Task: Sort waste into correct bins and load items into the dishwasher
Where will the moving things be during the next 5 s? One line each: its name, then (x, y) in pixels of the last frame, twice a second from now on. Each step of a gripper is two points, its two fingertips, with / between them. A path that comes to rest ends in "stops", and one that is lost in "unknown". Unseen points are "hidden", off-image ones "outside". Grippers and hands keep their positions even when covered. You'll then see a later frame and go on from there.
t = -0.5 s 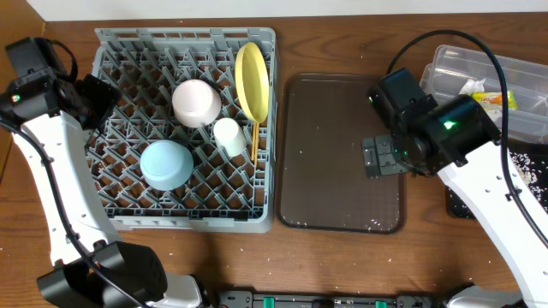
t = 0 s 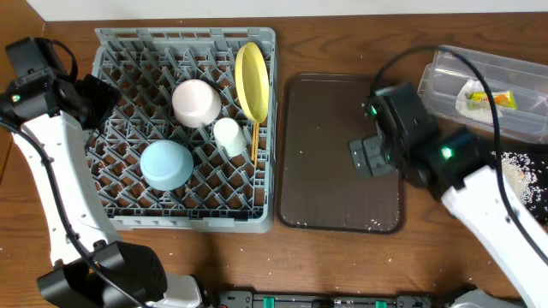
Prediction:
left gripper: (91, 77)/(119, 94) (91, 77)/(119, 94) (91, 77)/(119, 94) (91, 77)/(119, 94) (91, 77)/(119, 94) (91, 77)/(119, 94) (91, 78)/(119, 95) (95, 86)/(126, 103) (111, 115)/(154, 137) (147, 167)/(190, 171) (156, 180)/(202, 173)
right gripper: (360, 175)/(352, 144) (389, 173)/(408, 154) (418, 170)/(465, 164) (427, 171)/(481, 168) (432, 173)/(486, 170) (437, 175)/(492, 172) stops

